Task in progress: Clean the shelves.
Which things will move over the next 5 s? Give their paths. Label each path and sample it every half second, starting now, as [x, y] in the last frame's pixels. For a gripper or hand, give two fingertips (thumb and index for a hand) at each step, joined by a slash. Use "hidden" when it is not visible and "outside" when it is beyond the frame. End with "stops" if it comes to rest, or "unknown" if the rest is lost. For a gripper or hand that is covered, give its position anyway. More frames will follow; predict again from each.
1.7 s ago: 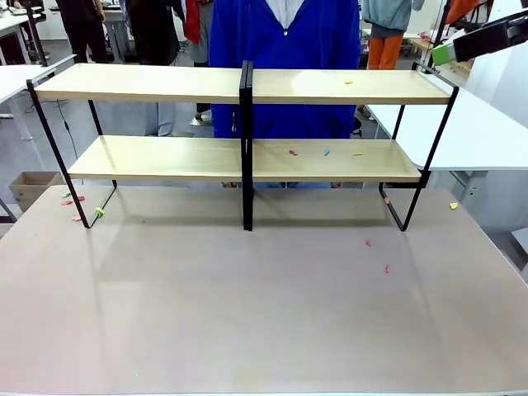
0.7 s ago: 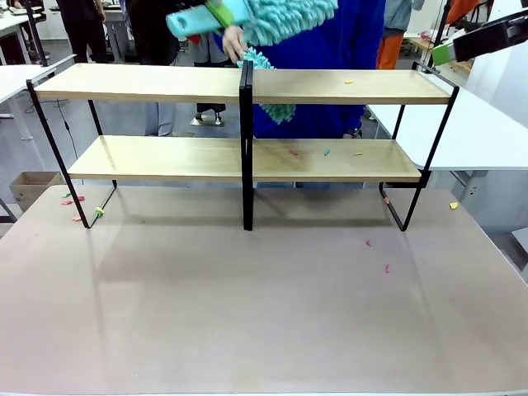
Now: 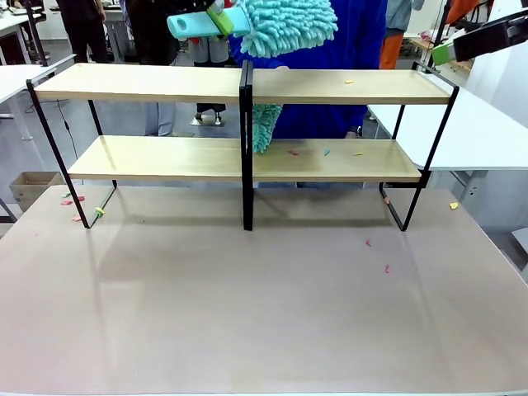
teal microfiber duster: [264, 24] hidden hidden hidden [231, 12] [262, 41] [296, 64] [314, 75] [297, 93] [192, 51] [53, 22]
teal microfiber duster: [266, 116] [277, 121] [293, 125] [331, 127] [362, 131] [387, 132] [372, 124] [323, 123] [257, 165] [256, 173] hidden
yellow paper scrap: [349, 82] [349, 82] [349, 82] [349, 82] [349, 82] [349, 82] hidden hidden [335, 246] stops
red paper scrap: [293, 153] [295, 153] [297, 153] hidden hidden [399, 206] stops
blue paper scrap: [327, 153] [327, 153] [330, 153] [343, 153] hidden [418, 206] [421, 207] [426, 207] stops
thin yellow paper scrap: [357, 154] [357, 154] [357, 154] [363, 155] hidden hidden hidden [392, 200] stops
hand on the left: [283, 79]/[275, 84] [288, 88]/[280, 93] [297, 95]/[291, 100] [325, 98]/[320, 104] [344, 104]/[338, 111] [359, 108]/[352, 114] [337, 108]/[330, 112] [289, 114]/[283, 118] [244, 155]/[237, 161] [239, 177]/[233, 181] [235, 176]/[230, 181]
hand on the right: [346, 147]/[350, 156] [346, 147]/[350, 156] [347, 148]/[351, 157] [348, 148]/[353, 157] [349, 148]/[354, 157] [351, 147]/[355, 156] [352, 147]/[356, 156] [351, 148]/[355, 158] outside outside [332, 184]/[336, 187]
robot's left gripper: [233, 32]/[228, 36] outside outside outside outside [244, 58]/[239, 60] [262, 80]/[256, 81] [263, 84]/[260, 85] [218, 92]/[217, 93] [107, 53]/[108, 55] outside

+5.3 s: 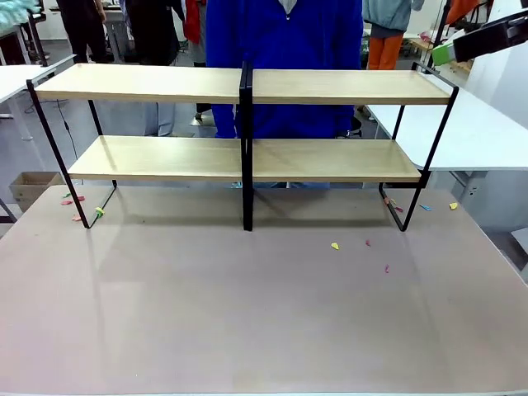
teal microfiber duster: [8, 12] [8, 13] [8, 14] [15, 17] [54, 208] [78, 309] [110, 269] [114, 275] [120, 300] stops
teal microfiber duster: [252, 174] [255, 174] [259, 175] stops
robot's left gripper: outside outside outside outside outside outside [6, 274]/[8, 276] [35, 249]/[32, 256] [25, 177]/[1, 189] [39, 121]/[39, 170] [41, 128]/[36, 174]
robot's right gripper: [479, 44]/[438, 58] [479, 44]/[438, 58] [479, 44]/[438, 58] [460, 52]/[425, 59] [468, 148]/[449, 117] [483, 160]/[461, 125] [478, 157]/[456, 123] stops

